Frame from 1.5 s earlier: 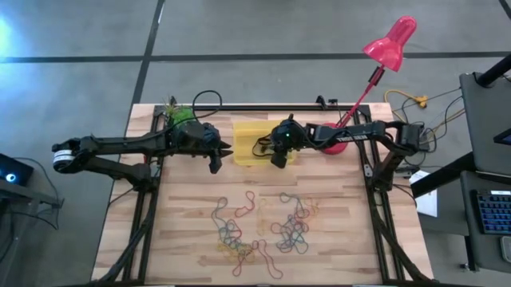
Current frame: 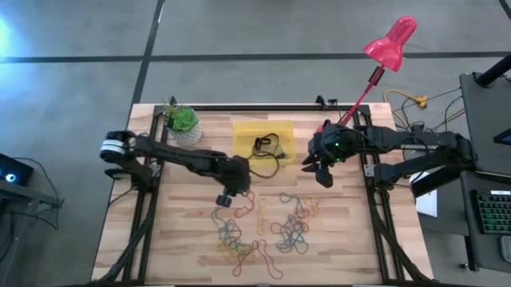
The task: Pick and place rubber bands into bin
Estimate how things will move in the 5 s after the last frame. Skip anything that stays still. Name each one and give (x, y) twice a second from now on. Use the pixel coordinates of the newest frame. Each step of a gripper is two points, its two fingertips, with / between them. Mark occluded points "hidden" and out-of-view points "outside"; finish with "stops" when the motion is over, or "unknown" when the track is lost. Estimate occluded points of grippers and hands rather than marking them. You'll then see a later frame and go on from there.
robot's left gripper: (244, 188)/(242, 192) (248, 191)/(245, 195) (249, 192)/(247, 196) (251, 193)/(249, 197) (251, 194)/(248, 198) (249, 195)/(246, 198) (248, 197)/(245, 201) (246, 197)/(244, 201) (243, 200)/(243, 201) (257, 197)/(257, 197) (258, 190)/(258, 190)

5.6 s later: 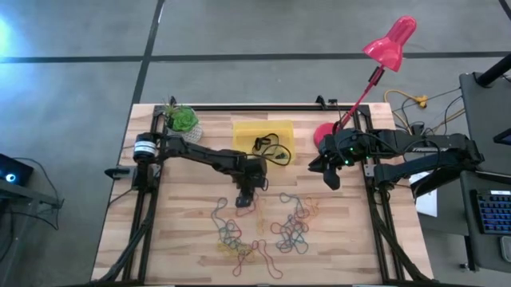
red rubber band: (248, 206) (248, 206) (248, 206) (248, 206) (249, 206) (249, 206) hidden hidden (264, 158) (266, 147) (265, 147)
robot's left gripper: (254, 192)/(253, 200) (254, 199)/(253, 206) (253, 204)/(252, 210) (250, 208)/(249, 213) (247, 207)/(247, 207) (256, 201)/(256, 202) (262, 199)/(262, 199) (270, 182)/(270, 182) (268, 149)/(268, 149) (262, 137)/(262, 137) (260, 143)/(260, 145)

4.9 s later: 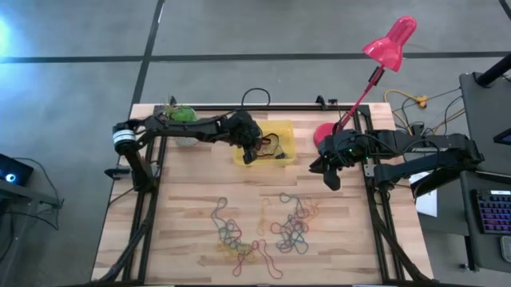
blue rubber band: (293, 203) (293, 203) (293, 203) (293, 203) (293, 203) (293, 203) (293, 203) (292, 202) (289, 195) (283, 160) (279, 154)
robot's left gripper: (260, 144)/(260, 144) (257, 149)/(258, 155) (254, 158)/(254, 165) (245, 165)/(245, 172) (243, 163)/(243, 170) (242, 163)/(243, 170) (243, 163)/(243, 170) stops
robot's right gripper: (309, 171)/(309, 169) (308, 179)/(308, 177) (298, 196)/(298, 190) (294, 201)/(294, 193) (293, 202)/(294, 195) (297, 199)/(298, 195) (298, 197)/(298, 197) (288, 195)/(288, 195) (279, 182)/(279, 182) (279, 143)/(279, 143) (276, 141)/(276, 141)

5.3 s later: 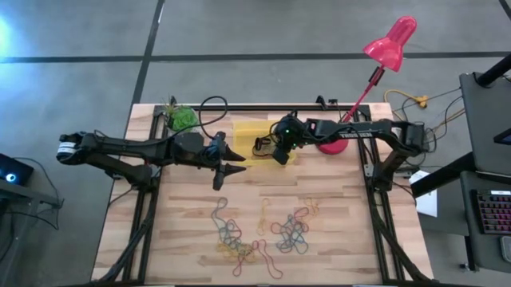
robot's right gripper: (275, 146)/(277, 142) (286, 161)/(288, 156) (309, 191)/(309, 186) (306, 215)/(305, 210) (294, 221)/(293, 216) (292, 221)/(291, 217) (293, 217)/(293, 213) (292, 215)/(292, 212) stops

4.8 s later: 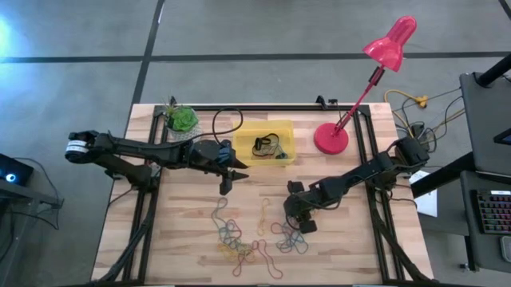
blue rubber band: (292, 226) (292, 226) (292, 226) (291, 226) (288, 221) (277, 203) (268, 187) (269, 179) (270, 170) (274, 148) (274, 148)
blue rubber band: (288, 237) (288, 237) (288, 237) (288, 237) (286, 234) (280, 218) (267, 196) stops
robot's right gripper: (291, 217)/(289, 211) (290, 216)/(289, 212) (288, 218)/(287, 212) (291, 215)/(291, 215) (287, 209)/(287, 208) (277, 192)/(277, 192) (272, 174)/(272, 174) (274, 170)/(274, 170) (274, 155)/(274, 155) (278, 131)/(278, 131) (276, 136)/(276, 136)

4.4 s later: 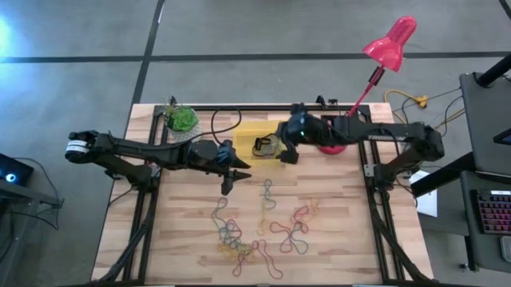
robot's left gripper: (251, 168)/(251, 174) (251, 168)/(251, 174) (250, 168)/(251, 175) (250, 168)/(251, 175) (230, 186)/(230, 192) (220, 188)/(219, 194) (227, 193)/(225, 200) (223, 197)/(221, 204) (223, 202)/(222, 205) (223, 202)/(223, 202) (232, 192)/(232, 192)
robot's right gripper: (277, 133)/(277, 133) (276, 134)/(276, 134) (275, 142)/(276, 140) (273, 141)/(275, 135) (273, 171)/(273, 165) (280, 193)/(279, 188) (289, 207)/(288, 200) (291, 209)/(291, 203) stops

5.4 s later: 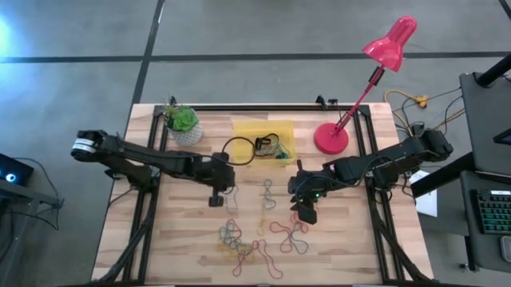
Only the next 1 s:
blue rubber band: (232, 199) (240, 191) (248, 183)
robot's left gripper: (235, 185)/(235, 185) (242, 181)/(242, 181) (251, 171)/(251, 171)

